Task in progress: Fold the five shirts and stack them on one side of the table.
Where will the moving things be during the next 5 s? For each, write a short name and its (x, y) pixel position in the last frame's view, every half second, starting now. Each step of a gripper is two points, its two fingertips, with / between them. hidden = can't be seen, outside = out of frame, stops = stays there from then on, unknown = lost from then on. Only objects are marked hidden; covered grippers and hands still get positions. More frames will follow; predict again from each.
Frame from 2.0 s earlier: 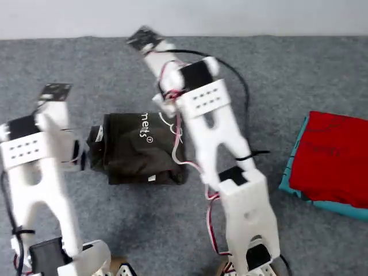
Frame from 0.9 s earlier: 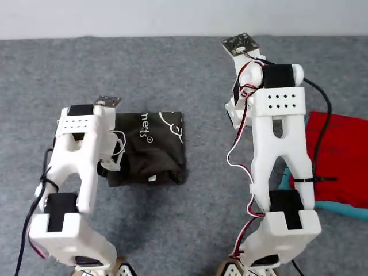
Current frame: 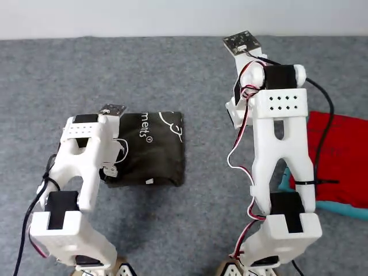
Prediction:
left gripper: (113, 178)/(119, 168) (110, 174)/(116, 166) (94, 178)/(100, 170) (94, 182)/(103, 174) (62, 181)/(70, 173) (31, 180)/(37, 172) (25, 180)/(30, 171) (31, 180)/(37, 171) (52, 176)/(58, 167) (79, 169)/(88, 162) (105, 162)/(117, 156)
right gripper: (240, 133)/(235, 127) (240, 133)/(235, 127) (236, 134)/(231, 128) (219, 140)/(214, 134) (197, 154)/(191, 148) (175, 167)/(169, 162) (165, 159)/(159, 153) (157, 152)/(152, 147) (170, 149)/(165, 143) (217, 142)/(211, 136) (263, 135)/(258, 129)

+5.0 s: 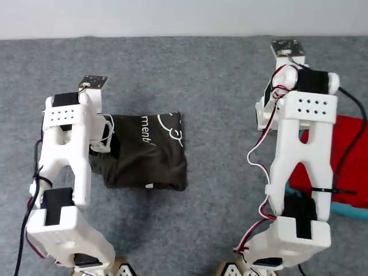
left gripper: (105, 162)/(117, 156) (114, 161)/(127, 156) (122, 160)/(138, 156) (128, 159)/(141, 156) (126, 158)/(133, 156) (117, 155)/(124, 151) (107, 152)/(115, 147) (100, 147)/(108, 141) (94, 140)/(103, 132) (62, 155)/(70, 147) (31, 169)/(37, 161)
right gripper: (263, 135)/(258, 129) (269, 136)/(263, 129) (274, 136)/(269, 130) (277, 137)/(272, 130) (277, 137)/(272, 130) (277, 137)/(272, 130) (277, 137)/(272, 130) (277, 137)/(272, 130) (277, 137)/(272, 130) (238, 136)/(233, 130) (198, 135)/(193, 129)

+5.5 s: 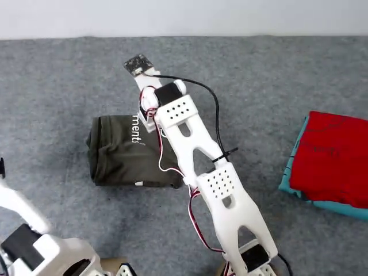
dark olive printed shirt: (135, 150) (136, 149) (137, 149) (137, 149) (136, 149) (136, 149) (136, 149) (136, 149) (137, 149) (138, 149) (149, 146)
left gripper: (0, 183)/(3, 175) (0, 183)/(3, 175) (0, 183)/(3, 175) (1, 186)/(6, 178) (2, 188)/(9, 181) (2, 188)/(8, 180) stops
right gripper: (159, 134)/(154, 129) (157, 135)/(152, 129) (155, 135)/(149, 130) (140, 149)/(135, 144) (126, 163)/(121, 158) (120, 162)/(116, 157) (114, 163)/(109, 158) (123, 159)/(118, 154) (139, 161)/(134, 156) (155, 163)/(150, 158) (179, 160)/(174, 155)

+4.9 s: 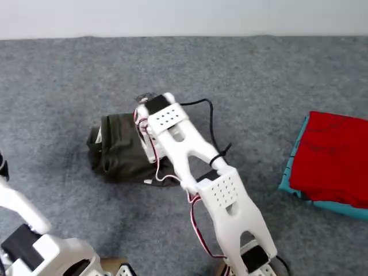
dark olive printed shirt: (139, 148) (191, 136) (202, 136) (202, 136) (202, 136) (202, 137) (202, 138) (201, 139) stops
left gripper: (1, 186)/(7, 178) (1, 186)/(7, 178) (1, 186)/(7, 178) (1, 186)/(7, 178) (1, 186)/(7, 178) (3, 185)/(9, 177) (4, 184)/(10, 175) (5, 182)/(12, 173) (7, 179)/(14, 171) stops
right gripper: (168, 165)/(163, 160) (223, 139)/(218, 133) (223, 132)/(217, 126) (199, 154)/(194, 149) (182, 172)/(176, 169) (189, 166)/(183, 163) (191, 166)/(186, 162) (184, 164)/(178, 159) (177, 154)/(172, 149) (168, 150)/(162, 145) (170, 145)/(165, 139)

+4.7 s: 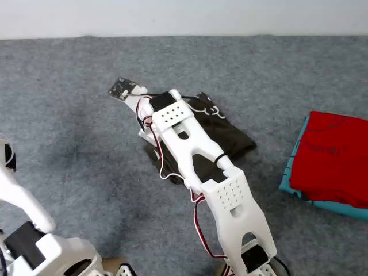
dark olive printed shirt: (199, 138) (199, 139) (199, 139) (198, 140) (199, 139) (201, 139) (207, 143) (232, 144) (286, 142) (330, 142) (334, 148)
right gripper: (164, 148)/(159, 143) (174, 142)/(169, 136) (184, 136)/(180, 129) (181, 143)/(179, 133) (195, 140)/(204, 118) (205, 140)/(217, 114) (215, 137)/(221, 124) (244, 136)/(246, 129) (299, 135)/(300, 129) (346, 136)/(346, 129) (358, 141)/(359, 134)

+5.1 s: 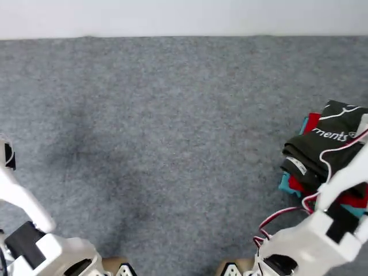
right gripper: (361, 142)/(362, 135) (343, 143)/(348, 130) (299, 152)/(294, 142) (321, 162)/(316, 153) (355, 172)/(350, 163) (366, 172)/(364, 164) (367, 158)/(367, 149) (359, 142)/(358, 134) (345, 133)/(341, 125) (340, 139)/(335, 131) (341, 156)/(336, 148)

